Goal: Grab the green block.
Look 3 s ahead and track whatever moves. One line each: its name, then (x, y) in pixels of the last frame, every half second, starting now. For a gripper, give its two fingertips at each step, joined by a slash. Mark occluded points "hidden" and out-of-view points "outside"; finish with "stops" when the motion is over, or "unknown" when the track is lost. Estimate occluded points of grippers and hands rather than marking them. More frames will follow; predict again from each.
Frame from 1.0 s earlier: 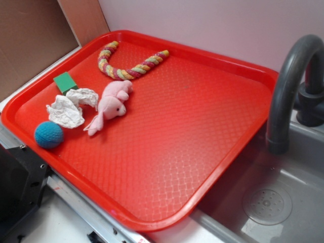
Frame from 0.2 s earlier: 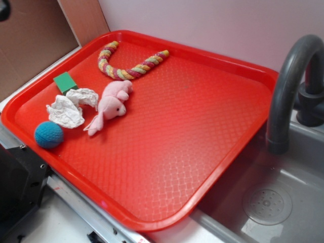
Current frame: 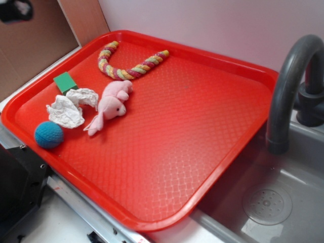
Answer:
green block: (66, 84) (66, 84) (66, 84) (71, 81) (75, 78) (65, 65) (52, 39)
robot's right gripper: outside/(27, 17) (15, 46)/(53, 30) (40, 65)/(73, 50) (59, 86)/(89, 73) (68, 86)/(91, 75) (63, 83)/(86, 75) (59, 38)/(84, 33)

